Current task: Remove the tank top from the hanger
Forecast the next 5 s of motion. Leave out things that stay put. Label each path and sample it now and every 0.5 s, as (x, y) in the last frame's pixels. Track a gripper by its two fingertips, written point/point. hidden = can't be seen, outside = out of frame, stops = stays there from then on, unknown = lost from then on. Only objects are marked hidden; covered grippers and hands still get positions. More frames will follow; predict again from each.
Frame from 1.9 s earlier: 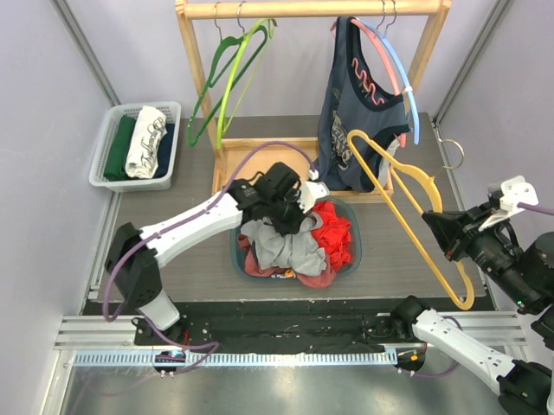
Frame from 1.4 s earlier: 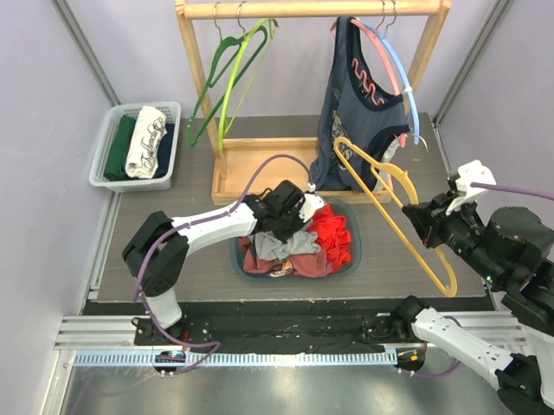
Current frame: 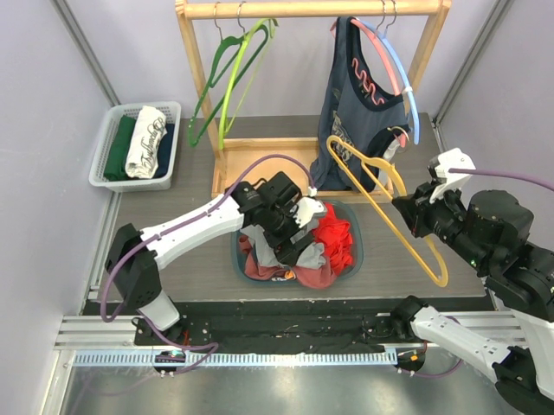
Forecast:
yellow hanger: (390, 202) (382, 189) (365, 167) (330, 120) (311, 89) (300, 80) (294, 77) (286, 76) (277, 75) (269, 75) (269, 78)
lime green hanger: (243, 74) (243, 74) (243, 74) (243, 74) (243, 74) (243, 76) (249, 77) (254, 76) (256, 75) (254, 75) (251, 77)
robot's left gripper: (283, 242)/(295, 264) (276, 238)/(289, 263) (270, 198)/(287, 230) (234, 171)/(252, 213) (200, 169)/(221, 213) (197, 170)/(219, 213) (191, 171)/(214, 213) (187, 172)/(210, 214) (187, 173)/(210, 214) (190, 171)/(213, 212) (199, 170)/(221, 210)
robot's right gripper: (395, 198)/(397, 197) (390, 192)/(391, 192) (372, 168)/(373, 167) (329, 107)/(331, 107) (315, 80)/(317, 79) (302, 75)/(304, 74) (298, 68)/(300, 67) (289, 70)/(291, 70) (271, 72)/(272, 71) (264, 78)/(271, 75) (270, 91)/(295, 79)

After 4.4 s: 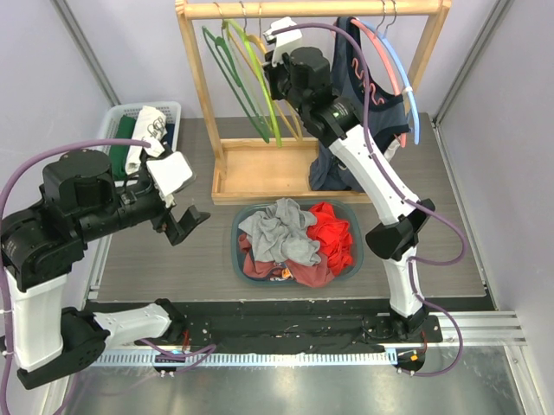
lime green hanger: (255, 75) (252, 77) (248, 77) (244, 77) stops
robot's left gripper: (189, 172)/(213, 212) (196, 171)/(218, 211) (205, 170)/(226, 209) (207, 169)/(228, 208) (207, 167)/(229, 206) stops
robot's right gripper: (267, 73)/(269, 72) (266, 96)/(286, 87) (328, 70)/(368, 56) (365, 84)/(405, 79) (375, 80)/(411, 81) (365, 84)/(395, 85) (361, 88)/(379, 88) (342, 82)/(369, 79) (352, 98)/(383, 98) (371, 102)/(405, 102) (376, 109)/(412, 110)

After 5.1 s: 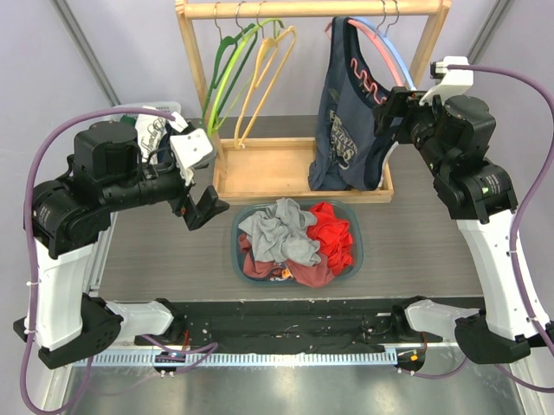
navy tank top: (354, 124) (354, 124) (348, 123) (338, 122) (328, 121) (321, 121) (319, 121) (319, 120) (326, 116) (338, 112) (350, 108)
pink hanger: (376, 70) (376, 70) (364, 70) (347, 71) (329, 72) (324, 72) (327, 72) (327, 70) (349, 66) (388, 61) (427, 56)
robot's left gripper: (209, 165)/(230, 205) (208, 165)/(229, 205) (206, 166)/(227, 205) (206, 167)/(226, 207) (205, 167)/(225, 207) (201, 170)/(222, 210) stops
robot's right gripper: (377, 109)/(413, 110) (380, 118)/(416, 119) (371, 118)/(405, 119) (373, 110)/(384, 110) (335, 104)/(341, 103) (320, 95)/(346, 92) (330, 98)/(336, 97) (332, 90)/(338, 88) (340, 96)/(345, 94) (351, 127)/(356, 125) (417, 122)/(422, 117)

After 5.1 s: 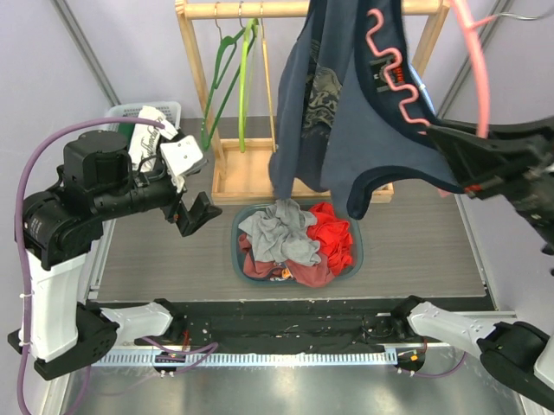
yellow hanger: (268, 80) (260, 85) (258, 86) (262, 81) (261, 81) (260, 83) (264, 80) stops
navy tank top: (351, 108) (332, 146) (315, 168) (328, 153) (330, 136) (307, 154) (290, 182) (291, 204) (291, 226) (292, 236) (290, 231)
pink hanger: (428, 56) (428, 68) (358, 103) (383, 83) (398, 56) (351, 84) (311, 132) (306, 166) (301, 200) (293, 212) (287, 201)
robot's left gripper: (201, 171)/(222, 210) (195, 173)/(217, 213) (196, 172)/(218, 212) (198, 171)/(219, 211) (197, 170)/(219, 210) (198, 169)/(220, 209) (193, 173)/(214, 215) (198, 183)/(214, 230) (234, 179)/(241, 223) (249, 187)/(249, 215) (250, 202)/(250, 205)
robot's right gripper: (425, 122)/(431, 117) (432, 131)/(437, 124) (373, 147)/(377, 142) (400, 136)/(405, 131) (405, 120)/(411, 115) (385, 118)/(390, 113) (348, 177)/(351, 172) (333, 221)/(335, 217) (340, 237)/(341, 232) (335, 228)/(336, 223) (334, 226)/(335, 220)

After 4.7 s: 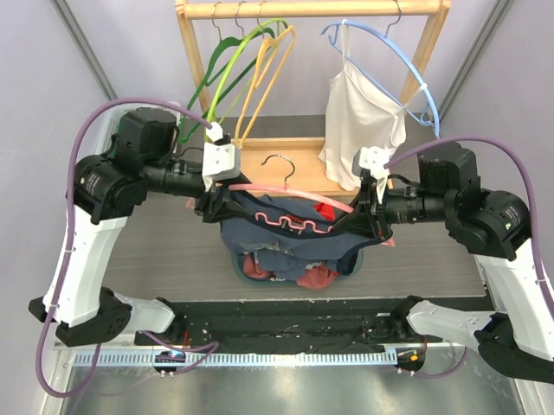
navy tank top: (293, 234) (288, 230) (284, 225) (279, 224) (275, 224) (271, 225) (269, 224) (271, 224) stops
pink hanger: (290, 207) (286, 198) (282, 188) (275, 187) (268, 191) (261, 194) (259, 193) (260, 193) stops
robot's left gripper: (252, 188)/(252, 214) (251, 199)/(251, 203) (246, 175)/(247, 179) (234, 172)/(235, 176) (229, 179)/(230, 183) (225, 181)/(226, 186) (223, 181)/(224, 186) (225, 179)/(226, 184) stops
robot's right gripper: (334, 226)/(335, 221) (334, 222)/(335, 216) (336, 197)/(353, 173) (363, 181)/(382, 172) (360, 178)/(364, 176) (342, 187)/(357, 182) (343, 184)/(343, 183) (360, 168)/(360, 168) (379, 187)/(379, 187) (367, 185)/(387, 187) (345, 177)/(357, 180)

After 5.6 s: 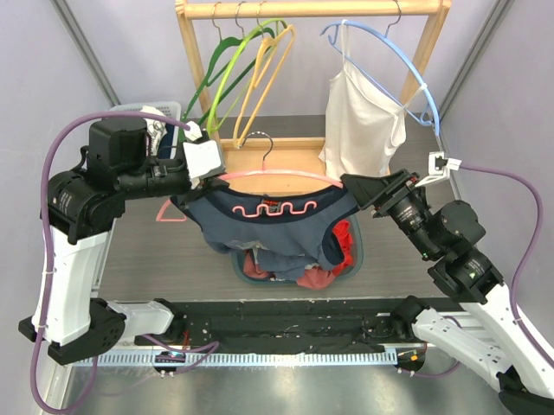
navy tank top: (274, 225) (274, 225) (274, 224) (274, 223) (276, 221) (282, 218) (286, 221) (285, 225) (281, 224) (269, 221) (271, 222)
pink hanger: (264, 192) (264, 192) (263, 190) (263, 189) (262, 189) (262, 189) (264, 188) (270, 185) (285, 179) (283, 169) (287, 172)
robot's left gripper: (228, 179)/(229, 184) (228, 179)/(229, 183) (227, 177)/(229, 181) (227, 176)/(228, 181) (228, 177)/(229, 181) (228, 177)/(229, 181) (227, 178)/(228, 182) (233, 174)/(234, 178) (251, 163)/(253, 168) (253, 139)/(254, 143) (249, 133)/(251, 138)
robot's right gripper: (342, 175)/(354, 177) (364, 200)/(382, 197) (338, 222)/(351, 215) (330, 212)/(339, 207) (337, 206)/(338, 206) (366, 185)/(366, 185) (386, 188)/(386, 188) (380, 206)/(381, 206) (369, 200)/(370, 199) (368, 205)/(390, 204) (391, 218)/(415, 221)

